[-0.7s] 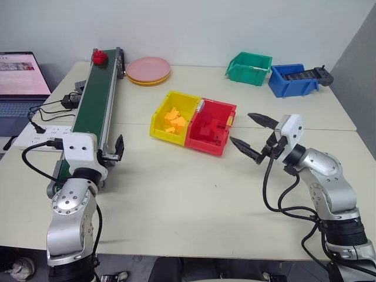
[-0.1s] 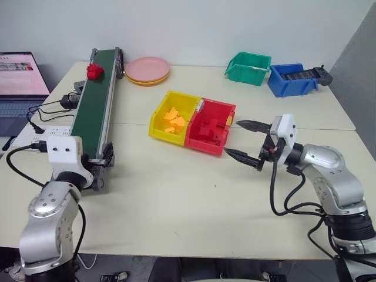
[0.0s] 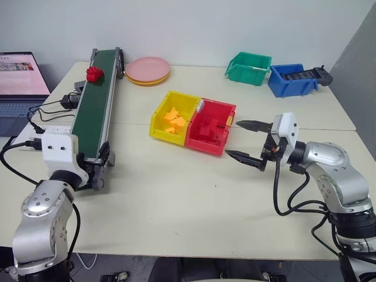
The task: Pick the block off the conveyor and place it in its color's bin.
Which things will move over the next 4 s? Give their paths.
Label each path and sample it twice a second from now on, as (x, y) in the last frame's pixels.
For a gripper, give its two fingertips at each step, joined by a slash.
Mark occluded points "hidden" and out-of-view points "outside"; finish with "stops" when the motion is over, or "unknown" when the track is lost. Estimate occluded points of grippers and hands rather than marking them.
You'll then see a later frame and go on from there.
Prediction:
red block: (94, 74) (89, 87) (84, 104) (79, 123) (75, 142) (72, 160) (141, 129) (189, 116) (204, 125)
left gripper: (107, 142)/(69, 140) (104, 144)/(66, 140) (92, 143)/(58, 139) (81, 143)/(50, 141) (81, 149)/(56, 147) (85, 156)/(68, 153) (154, 128)/(139, 120) (204, 116)/(192, 105) (221, 121)/(210, 107)
right gripper: (236, 123)/(225, 150) (230, 124)/(221, 153) (223, 127)/(216, 156) (219, 127)/(213, 157) (219, 127)/(214, 158) (221, 128)/(215, 159) (239, 127)/(231, 156) (256, 129)/(244, 158) (264, 132)/(248, 159)

